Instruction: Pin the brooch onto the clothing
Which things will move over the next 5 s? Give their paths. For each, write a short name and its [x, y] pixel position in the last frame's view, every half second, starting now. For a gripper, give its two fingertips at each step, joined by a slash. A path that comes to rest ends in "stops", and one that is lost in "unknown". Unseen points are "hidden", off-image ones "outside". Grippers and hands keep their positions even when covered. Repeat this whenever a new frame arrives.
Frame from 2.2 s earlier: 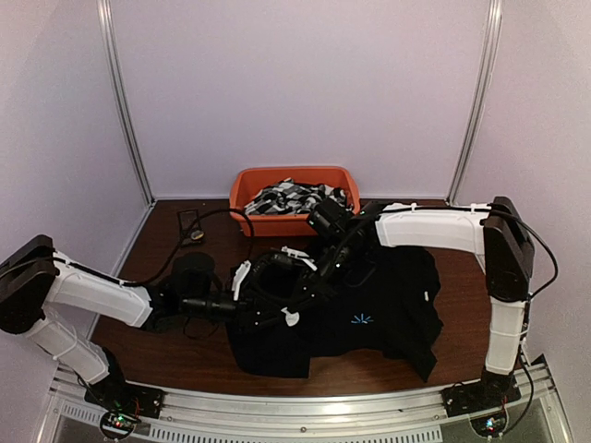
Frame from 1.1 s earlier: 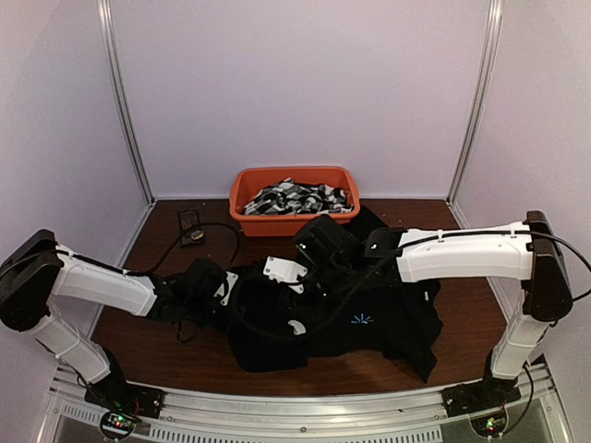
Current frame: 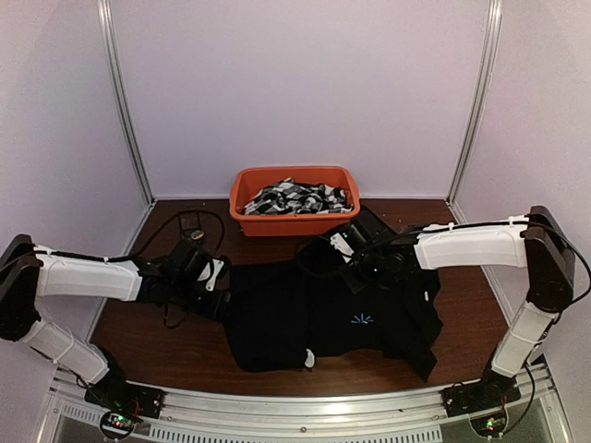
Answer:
black T-shirt: [343, 301] [343, 301] [342, 300] [333, 297] [327, 296] [327, 296] [327, 296] [327, 296] [328, 294] stops
round white brooch: [307, 358] [307, 358] [306, 356] [278, 323] [269, 319] [269, 318] [268, 320] [268, 322] [264, 315] [260, 308] [258, 304]
robot's left gripper: [218, 305]/[236, 310] [230, 313]/[246, 317] [236, 312]/[236, 313] [213, 298]/[214, 298] [199, 285]/[202, 288] [198, 251]/[222, 265] [234, 318]/[256, 338] [239, 337]/[251, 348] [234, 341]/[237, 344] [227, 328]/[227, 328] [214, 314]/[214, 315]
robot's right gripper: [339, 281]/[353, 271] [343, 281]/[358, 272] [349, 296]/[363, 287] [353, 301]/[368, 294] [354, 300]/[368, 293] [354, 300]/[368, 293] [354, 299]/[368, 293] [355, 300]/[369, 293] [358, 297]/[372, 291] [368, 292]/[383, 286] [373, 290]/[388, 285]

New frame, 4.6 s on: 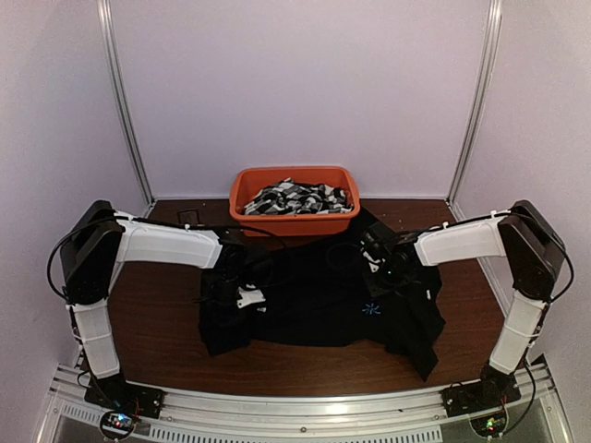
robot's left gripper: [221, 326]/[222, 326] [213, 310]/[214, 312] [195, 269]/[212, 299] [168, 194]/[200, 201] [185, 214]/[213, 217] [186, 222]/[210, 224] [189, 231]/[211, 232] [190, 234]/[211, 235] [191, 236]/[210, 236] stops
robot's right gripper: [369, 292]/[384, 286] [375, 290]/[390, 285] [373, 278]/[393, 272] [365, 270]/[395, 260] [365, 262]/[398, 252] [363, 264]/[395, 254] [358, 272]/[390, 261] [355, 277]/[386, 265] [353, 279]/[384, 267] stops

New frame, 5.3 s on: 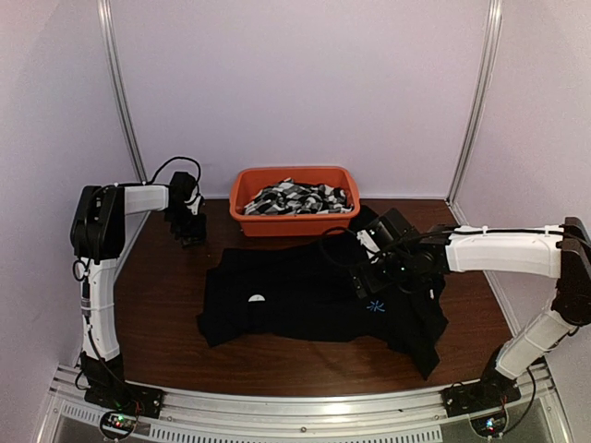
round dark-faced brooch with white back: hidden hidden hidden [277, 263] [302, 285] [305, 286] [307, 287] [308, 287] [308, 287] [307, 286] [310, 281]
robot's left gripper: [192, 235]/[204, 236] [191, 228]/[203, 228] [210, 236]/[221, 235] [272, 266]/[276, 266] [302, 288]/[300, 289] [307, 285]/[303, 286] [306, 289]/[302, 290] [308, 291]/[304, 292] [308, 291]/[303, 291] [308, 290]/[303, 290] [298, 267]/[294, 276]
robot's right gripper: [348, 285]/[379, 271] [348, 286]/[379, 271] [344, 276]/[374, 257] [340, 276]/[361, 244] [322, 291]/[324, 257] [315, 310]/[311, 276] [314, 308]/[309, 275] [307, 292]/[306, 278] [309, 296]/[307, 280] [307, 288]/[307, 288] [316, 282]/[316, 282]

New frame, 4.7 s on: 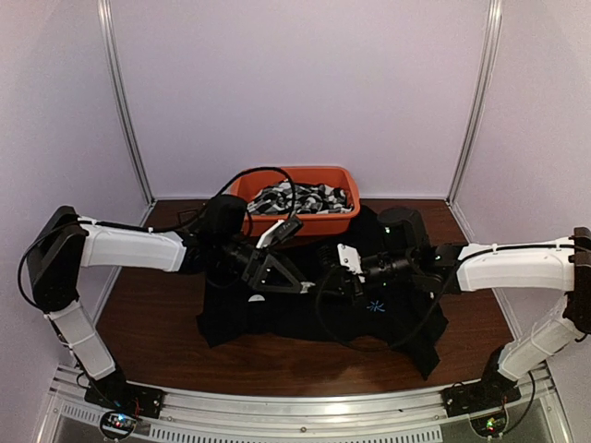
round dark-faced brooch with white back: [307, 285] [316, 282] [324, 290] [326, 296] [326, 296] [329, 292] [331, 281] [329, 269] stops
robot's left gripper: [308, 286]/[300, 289] [291, 241]/[292, 261] [312, 268]/[309, 284] [321, 287]/[318, 295] [321, 293]/[320, 295] [323, 291]/[323, 292] [326, 279]/[326, 279] [318, 267]/[318, 268] stops
robot's right gripper: [308, 289]/[308, 289] [325, 279]/[325, 279] [332, 298]/[332, 298] [333, 301]/[333, 301] [333, 301]/[333, 301] [335, 299]/[335, 299] [337, 281]/[346, 258] [349, 272]/[353, 256] [341, 266]/[342, 252] [333, 268]/[334, 255] [333, 268]/[333, 254]

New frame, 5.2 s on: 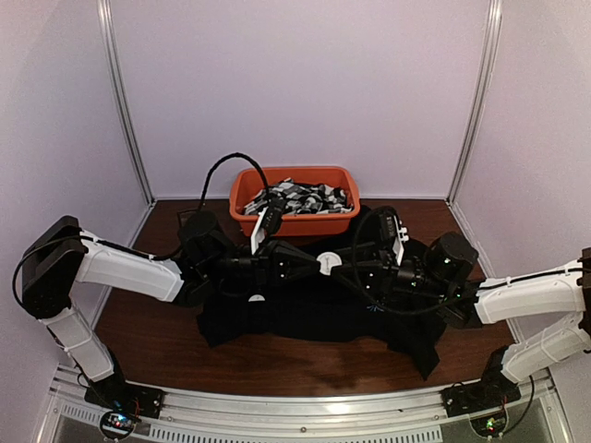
round dark-faced brooch with white back: [329, 264] [328, 264] [328, 265] [328, 268] [328, 269] [328, 269] [329, 274] [331, 285] [333, 295] stops
robot's left gripper: [319, 264]/[319, 265] [319, 265]/[319, 266] [319, 266]/[318, 266] [319, 269]/[319, 270] [319, 270]/[319, 270] [319, 270]/[319, 270] [319, 270]/[319, 270] [314, 250]/[313, 267] [316, 281]/[315, 296] [322, 294]/[320, 302] [323, 297]/[323, 298]
robot's right gripper: [332, 268]/[333, 254] [334, 267]/[335, 253] [341, 255]/[341, 250] [343, 262]/[347, 246] [334, 270]/[336, 261] [331, 267]/[331, 265] [330, 268]/[330, 268] [330, 272]/[330, 272] [335, 294]/[335, 294] stops

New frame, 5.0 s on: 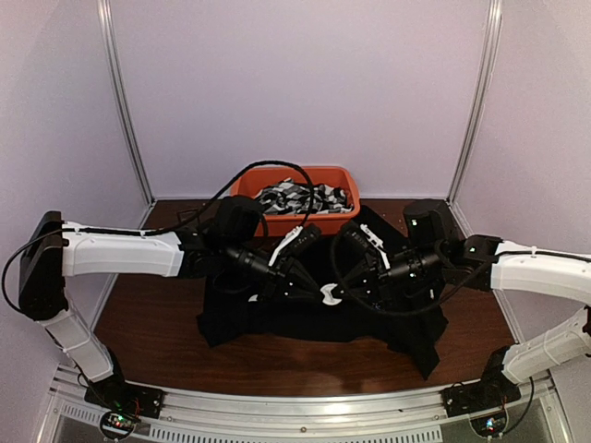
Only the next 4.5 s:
robot's left gripper: [323, 297]/[323, 298] [327, 292]/[326, 292] [325, 291]/[325, 291] [325, 289]/[325, 290] [325, 282]/[322, 295] [325, 273]/[323, 289] [326, 287]/[324, 297] [327, 292]/[326, 300] stops
robot's right gripper: [332, 294]/[332, 294] [332, 297]/[333, 286] [336, 282]/[336, 275] [338, 284]/[337, 279] [339, 285]/[339, 285] [339, 290]/[339, 290] [334, 294]/[334, 294] stops

